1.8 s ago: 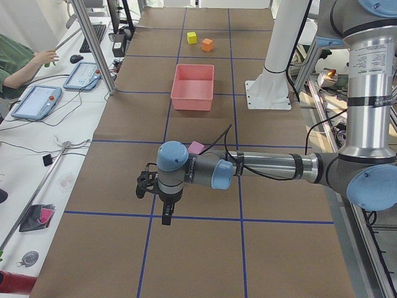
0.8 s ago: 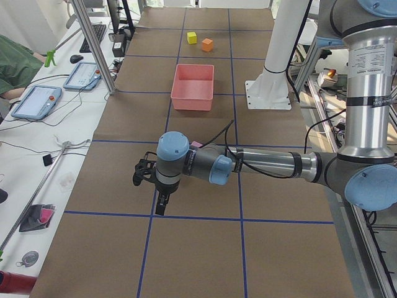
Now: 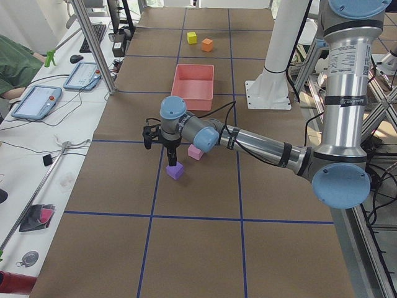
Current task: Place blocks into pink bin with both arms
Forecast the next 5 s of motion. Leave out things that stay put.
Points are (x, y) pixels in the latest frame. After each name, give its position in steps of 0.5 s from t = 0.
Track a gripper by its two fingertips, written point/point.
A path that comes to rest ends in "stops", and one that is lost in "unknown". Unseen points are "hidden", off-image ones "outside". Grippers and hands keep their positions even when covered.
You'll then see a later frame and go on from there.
pink block: (196, 150) (196, 150) (196, 150) (196, 150) (196, 150) (196, 150) (197, 148) (199, 145) (200, 139) (197, 119) (193, 99)
robot's left gripper: (171, 165)/(170, 147) (184, 146)/(182, 130) (188, 138)/(194, 124) (186, 142)/(196, 131) (186, 147)/(195, 136) (188, 149)/(197, 138) (189, 154)/(197, 143) (190, 156)/(198, 145) (197, 143)/(201, 135) (191, 118)/(194, 110) (190, 104)/(191, 96)
robot's right gripper: (195, 6)/(196, 1) (195, 6)/(196, 2) (195, 7)/(196, 2) (195, 7)/(196, 4) (195, 8)/(196, 4) (195, 8)/(196, 4) (195, 8)/(196, 4) (195, 8)/(196, 4) (194, 7)/(194, 4) (194, 19)/(193, 15) (204, 35)/(198, 32)

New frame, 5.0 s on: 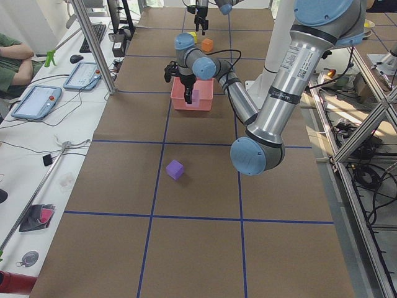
pink block: (193, 98) (196, 89) (199, 80) (202, 72) (201, 71) (196, 82) (194, 90) (194, 90) hidden hidden hidden
orange block: (207, 45) hidden hidden hidden hidden hidden hidden hidden hidden (196, 41) (200, 48)
robot's left gripper: (190, 103)/(191, 95) (192, 88)/(192, 80) (195, 85)/(195, 77) (200, 77)/(200, 70) (200, 75)/(199, 68) (198, 75)/(197, 66) (198, 74)/(196, 62) (197, 71)/(196, 59) (189, 73)/(190, 61) (172, 110)/(178, 99) (165, 143)/(173, 130)
robot's right gripper: (204, 35)/(198, 32) (208, 41)/(200, 37) (208, 45)/(200, 41) (209, 44)/(201, 40) (210, 44)/(202, 40) (210, 44)/(202, 40) (211, 45)/(204, 41) (211, 46)/(206, 44) (203, 38)/(199, 36) (193, 33)/(191, 31) (198, 50)/(198, 47)

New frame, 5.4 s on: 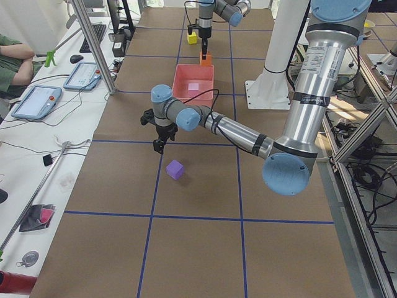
purple block: (175, 169) (175, 169) (175, 169) (175, 169) (175, 169) (175, 170) (176, 168) (178, 162) (179, 132) (188, 96) (195, 70)
orange block: (205, 59) (204, 62) (204, 64) (203, 66) (203, 68) (204, 70) (204, 73) (201, 76) stops
robot's left gripper: (162, 153)/(172, 141) (163, 163)/(174, 151) (164, 173)/(174, 160) (166, 173)/(176, 159) (169, 171)/(178, 158) (169, 174)/(178, 160) (171, 175)/(180, 162) (175, 169)/(181, 161) (175, 134)/(180, 126) (185, 84)/(185, 76) (196, 73)/(196, 66)
robot's right gripper: (204, 60)/(204, 56) (204, 64)/(204, 59) (202, 66)/(202, 61) (201, 67)/(202, 62) (201, 69)/(202, 64) (203, 70)/(203, 66) (204, 71)/(204, 64) (202, 68)/(202, 62) (195, 59)/(196, 53) (185, 40)/(184, 33) (187, 29)/(184, 22)

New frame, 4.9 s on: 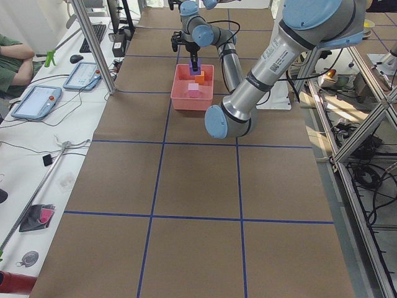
purple block: (195, 68) (195, 77) (195, 85) (195, 92) (195, 99) stops
yellow block: hidden hidden hidden hidden hidden hidden hidden (187, 34) (193, 45) (199, 56) (204, 68)
robot's left gripper: (195, 72)/(195, 64) (196, 80)/(195, 73) (195, 83)/(195, 75) (195, 82)/(195, 72) (195, 82)/(195, 71) (195, 82)/(195, 71) (195, 81)/(195, 71) (195, 80)/(195, 69) (189, 91)/(191, 80) (174, 118)/(181, 107) (168, 129)/(177, 118)
robot's right gripper: (186, 30)/(183, 22) (190, 30)/(187, 24) (190, 33)/(188, 26) (191, 34)/(188, 27) (192, 35)/(189, 29) (193, 39)/(190, 33) (193, 41)/(190, 35) (189, 36)/(186, 32) (181, 29)/(179, 26) (190, 47)/(190, 44) (204, 70)/(203, 65)

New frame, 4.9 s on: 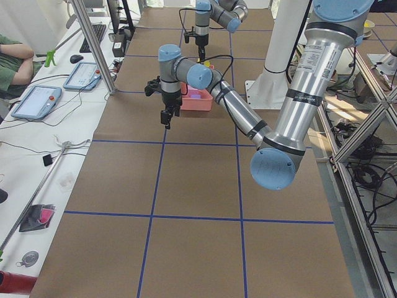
yellow block: (204, 64) (204, 81) (203, 88) stops
robot's left gripper: (168, 128)/(177, 117) (167, 130)/(176, 118) (169, 134)/(178, 122) (167, 147)/(174, 134) (169, 160)/(175, 147) (178, 182)/(184, 165) (183, 229)/(188, 206) (179, 234)/(183, 211) (176, 219)/(179, 196) stops
robot's right gripper: (202, 67)/(201, 63) (205, 72)/(204, 66) (201, 66)/(200, 60) (188, 41)/(188, 36) (180, 26)/(182, 21) (189, 14)/(189, 9) (199, 7)/(199, 3) (202, 5)/(202, 1) (202, 4)/outside (200, 2)/outside (200, 2)/outside

